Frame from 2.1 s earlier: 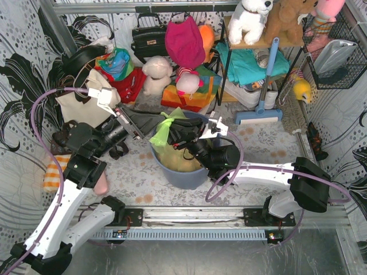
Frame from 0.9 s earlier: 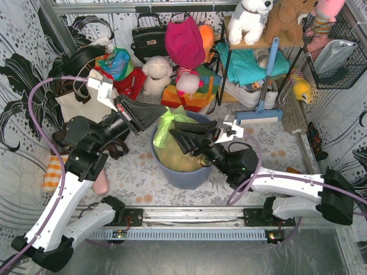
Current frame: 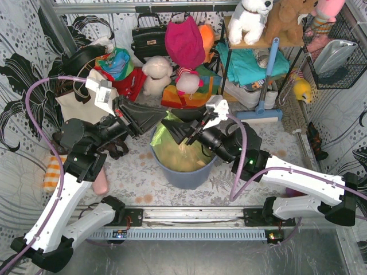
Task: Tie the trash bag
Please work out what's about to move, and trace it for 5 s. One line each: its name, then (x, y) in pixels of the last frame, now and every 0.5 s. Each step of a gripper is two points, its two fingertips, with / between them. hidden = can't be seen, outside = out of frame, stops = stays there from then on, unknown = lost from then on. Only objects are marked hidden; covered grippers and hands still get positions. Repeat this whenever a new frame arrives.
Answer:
robot's left gripper: (167, 112)/(167, 112) (161, 108)/(164, 116) (153, 102)/(161, 118) (166, 106)/(171, 115) (153, 100)/(156, 105) (154, 95)/(163, 110) (166, 105)/(169, 108) (158, 98)/(160, 105) (149, 99)/(157, 112) (163, 99)/(171, 115) (171, 98)/(174, 103)

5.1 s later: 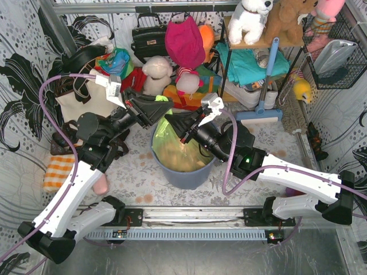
robot's left gripper: (171, 99)/(173, 102) (174, 97)/(174, 97) (174, 96)/(174, 96) (175, 96)/(175, 96) (175, 96)/(175, 96) (175, 96)/(175, 96) (174, 96)/(174, 96) (175, 95)/(175, 95) (183, 92)/(183, 92) (184, 104)/(184, 104) (184, 116)/(184, 116)
robot's right gripper: (166, 114)/(166, 114) (167, 118)/(170, 115) (163, 130)/(167, 128) (171, 135)/(176, 134) (164, 142)/(170, 141) (161, 136)/(166, 137) (162, 131)/(164, 131) (161, 132)/(161, 132) (165, 153)/(165, 153) (174, 156)/(179, 151) (174, 148)/(185, 128)

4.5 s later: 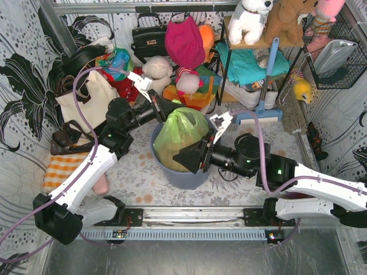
green plastic trash bag: (180, 137) (181, 140) (181, 141) (181, 142) (180, 142) (180, 142) (181, 141) (183, 141) (183, 144) stops
robot's left gripper: (184, 104)/(184, 104) (184, 116)/(184, 116) (181, 119)/(181, 119) (181, 119)/(181, 119) (181, 120)/(181, 120) (188, 110)/(188, 110) (193, 97)/(193, 97) (191, 107)/(191, 107) (189, 120)/(189, 120) (189, 124)/(189, 124) (188, 120)/(188, 120)
robot's right gripper: (174, 156)/(179, 151) (174, 148)/(185, 128) (173, 139)/(180, 128) (172, 134)/(174, 131) (174, 136)/(174, 136) (166, 153)/(166, 153) (164, 166)/(164, 166) (188, 163)/(190, 150) (177, 164)/(182, 135) (163, 156)/(165, 137) (164, 139)/(164, 139)

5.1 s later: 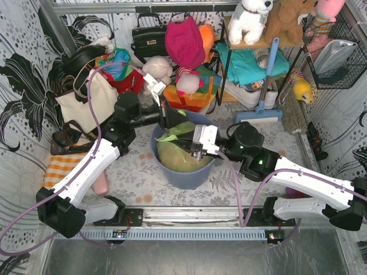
robot's left gripper: (188, 116)/(188, 116) (186, 104)/(186, 104) (183, 92)/(183, 92) (174, 93)/(174, 93) (174, 96)/(174, 96) (182, 93)/(182, 93) (181, 100)/(181, 100) (181, 101)/(181, 101) (181, 102)/(181, 102) (180, 99)/(180, 99) (178, 99)/(178, 99)
robot's right gripper: (165, 138)/(165, 138) (182, 158)/(182, 158) (180, 155)/(180, 155) (185, 173)/(185, 173) (186, 169)/(186, 169) (184, 145)/(190, 136) (183, 163)/(190, 160) (186, 158)/(198, 155) (181, 162)/(190, 159) (184, 155)/(184, 155) (186, 166)/(186, 166)

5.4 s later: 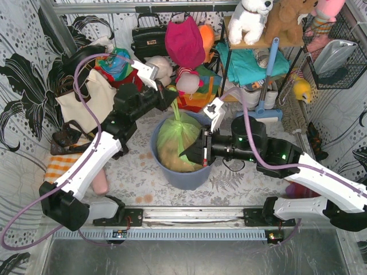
robot's left gripper: (177, 91)/(177, 91) (174, 105)/(174, 105) (185, 85)/(185, 85) (192, 92)/(192, 92) (189, 95)/(193, 105) (152, 65)/(169, 79) (123, 100)/(145, 97) (108, 132)/(126, 124) (109, 141)/(127, 134) (116, 132)/(134, 129) (116, 130)/(135, 127)
robot's right gripper: (179, 156)/(179, 156) (184, 170)/(184, 170) (182, 134)/(182, 134) (176, 107)/(176, 107) (175, 119)/(178, 117) (194, 90)/(214, 84) (248, 98)/(275, 99) (262, 140)/(282, 145) (265, 139)/(284, 144) (256, 131)/(275, 133) (254, 132)/(273, 134)

